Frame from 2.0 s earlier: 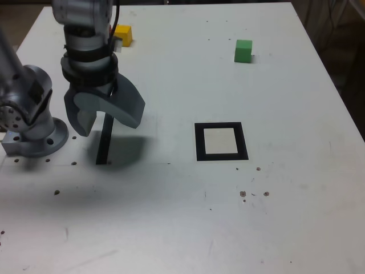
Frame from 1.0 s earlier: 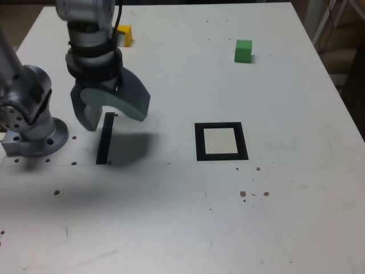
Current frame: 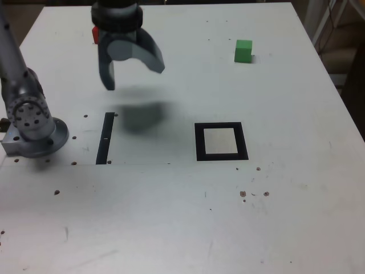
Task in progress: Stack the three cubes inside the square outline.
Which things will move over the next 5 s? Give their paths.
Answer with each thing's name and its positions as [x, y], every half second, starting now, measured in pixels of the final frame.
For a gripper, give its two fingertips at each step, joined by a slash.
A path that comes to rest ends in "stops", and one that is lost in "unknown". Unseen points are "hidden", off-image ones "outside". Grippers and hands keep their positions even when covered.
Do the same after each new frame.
gripper: [161, 84]/[114, 83] [164, 55]/[122, 58] [151, 39]/[114, 44] [137, 26]/[104, 32] [121, 21]/[94, 26] [113, 23]/[92, 27] [109, 26]/[91, 30] [108, 35]/[90, 38] [102, 39]/[90, 41] [99, 39]/[93, 40] [100, 39]/[93, 40]

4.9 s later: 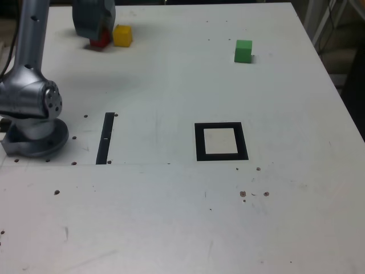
red cube: [100, 37] [101, 29] [113, 17] [137, 18] [157, 28] [171, 43] [186, 64] [198, 86] [205, 112] [215, 128] [220, 134]
gripper: [100, 39]/[93, 40] [100, 32]/[93, 33] [115, 17]/[105, 18] [143, 17]/[131, 18] [161, 31]/[146, 30] [176, 47]/[159, 45] [190, 65]/[173, 62] [205, 89]/[188, 84] [210, 117]/[193, 111] [222, 132]/[205, 126] [239, 141]/[209, 131]

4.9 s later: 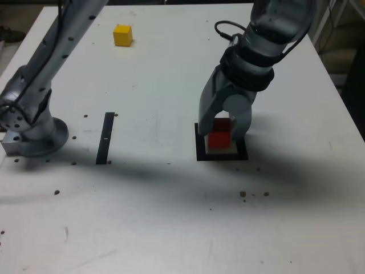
gripper: [228, 137]/[208, 131] [252, 145]/[208, 130] [242, 119]/[196, 107] [225, 86]/[180, 79] [201, 68]/[158, 60] [177, 52]/[134, 41] [154, 38]/[113, 26] [145, 31]/[105, 20] [138, 33]/[101, 22] [141, 47]/[107, 35] [125, 43]/[111, 39]

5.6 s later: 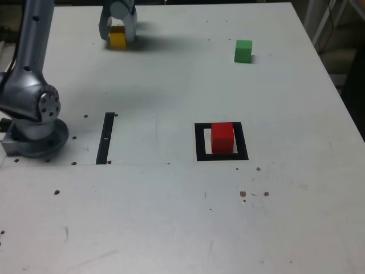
yellow cube: [118, 37] [129, 36] [141, 35] [154, 47] [168, 60] [181, 72] [198, 91] [213, 105] [220, 114] [222, 118] [223, 120]
gripper: [125, 44]/[112, 40] [136, 43]/[122, 39] [150, 43]/[135, 39] [166, 47]/[149, 43] [178, 59]/[160, 53] [192, 82]/[173, 76] [206, 100]/[186, 94] [224, 116]/[204, 110] [227, 125]/[208, 118] [228, 128]/[208, 122] [255, 133]/[207, 117]

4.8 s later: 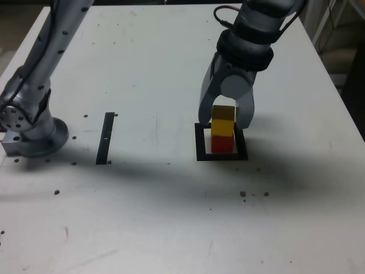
green cube: hidden hidden [244, 51] [244, 51] [244, 51] [244, 51] [244, 51] [242, 51] [240, 49] [238, 46] [231, 45]
gripper: [255, 133]/[208, 117] [253, 132]/[205, 116] [243, 96]/[196, 82] [248, 69]/[203, 57] [258, 58]/[217, 47] [264, 56]/[225, 46] [262, 62]/[229, 53] [245, 60]/[232, 57] [244, 62]/[233, 59] [245, 60]/[234, 57] [238, 52]/[225, 49]

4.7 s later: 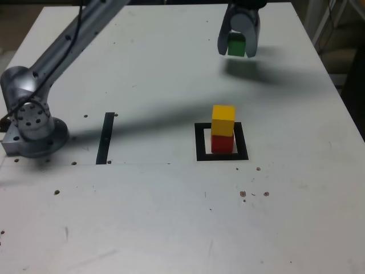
green cube: [237, 45] [227, 45] [217, 45] [218, 64] [219, 84] [221, 97] [223, 100] [223, 103] stops
gripper: [243, 56]/[231, 53] [235, 50]/[221, 47] [223, 61]/[208, 57] [217, 82]/[200, 79] [219, 103]/[202, 99] [229, 113]/[212, 109] [230, 116]/[213, 112] [261, 121]/[208, 109] [258, 111]/[204, 100] [218, 92]/[163, 82] [160, 106]/[108, 96]

